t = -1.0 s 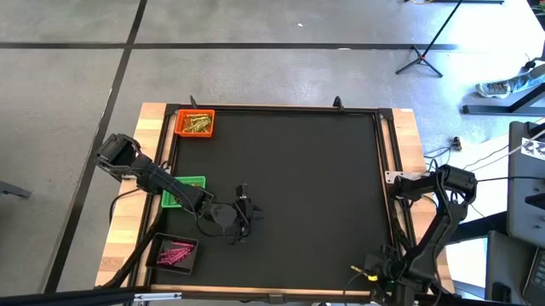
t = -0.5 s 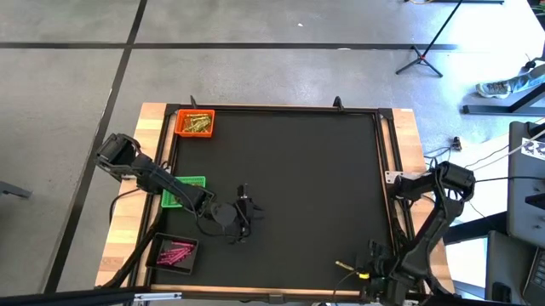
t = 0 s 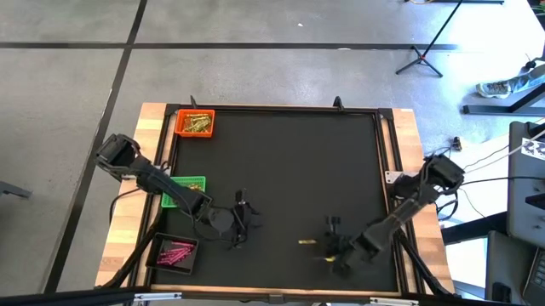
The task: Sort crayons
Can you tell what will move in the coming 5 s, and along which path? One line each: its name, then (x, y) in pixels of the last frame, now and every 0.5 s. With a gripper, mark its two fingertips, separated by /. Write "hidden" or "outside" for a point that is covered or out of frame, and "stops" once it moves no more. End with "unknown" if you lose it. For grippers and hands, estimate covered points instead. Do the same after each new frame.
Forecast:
yellow crayon: (308, 241) (288, 220) (274, 210) (265, 208) (256, 206) (236, 196) (214, 186) hidden hidden hidden (187, 191)
left gripper: (261, 226)/(261, 213) (257, 214)/(256, 209) (256, 209)/(256, 207) (258, 208)/(258, 205) (261, 207)/(261, 204) (240, 197)/(240, 194) (219, 189)/(219, 185) (206, 191)/(206, 187) (198, 192)/(198, 187) (212, 185)/(212, 181) (226, 179)/(226, 174)
right gripper: (313, 243)/(313, 240) (290, 222)/(290, 218) (279, 212)/(279, 208) (275, 210)/(275, 204) (272, 208)/(272, 201) (274, 213)/(274, 208) (275, 216)/(275, 213) (276, 216)/(276, 213) (279, 213)/(279, 210) (291, 197)/(291, 195) (302, 181)/(302, 179)

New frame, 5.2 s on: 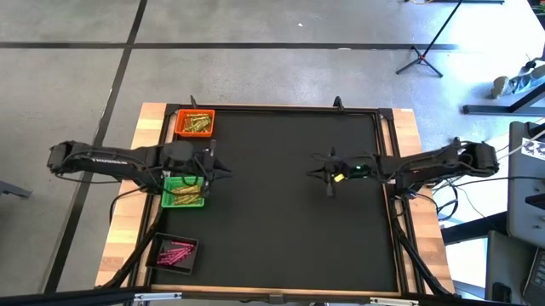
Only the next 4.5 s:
left gripper: (232, 176)/(232, 172) (222, 173)/(222, 171) (219, 173)/(219, 171) stops
right gripper: (307, 174)/(307, 173) (323, 169)/(323, 168) (330, 168)/(330, 166) (334, 168)/(334, 166) (339, 168)/(339, 166) stops

